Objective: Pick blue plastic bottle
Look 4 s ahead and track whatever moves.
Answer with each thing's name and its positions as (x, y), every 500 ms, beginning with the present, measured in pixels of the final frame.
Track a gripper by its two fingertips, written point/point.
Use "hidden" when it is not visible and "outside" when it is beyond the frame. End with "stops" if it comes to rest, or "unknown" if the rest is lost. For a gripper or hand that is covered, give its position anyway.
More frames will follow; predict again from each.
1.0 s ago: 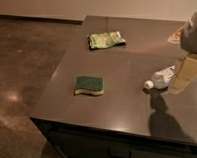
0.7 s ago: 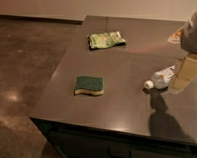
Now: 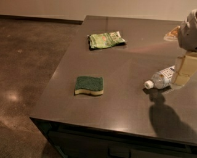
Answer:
clear plastic water bottle: (167, 77) (167, 77) (167, 77) (167, 77) (167, 77) (167, 77) (168, 76) (166, 71) (162, 65)
robot gripper: (165, 39)/(175, 88) (158, 38)/(180, 80) (154, 43)/(183, 79) (153, 51)/(186, 84) (154, 59)/(183, 88) (156, 65)/(178, 88) (159, 71)/(170, 84) (157, 64)/(170, 79) (153, 56)/(167, 73)

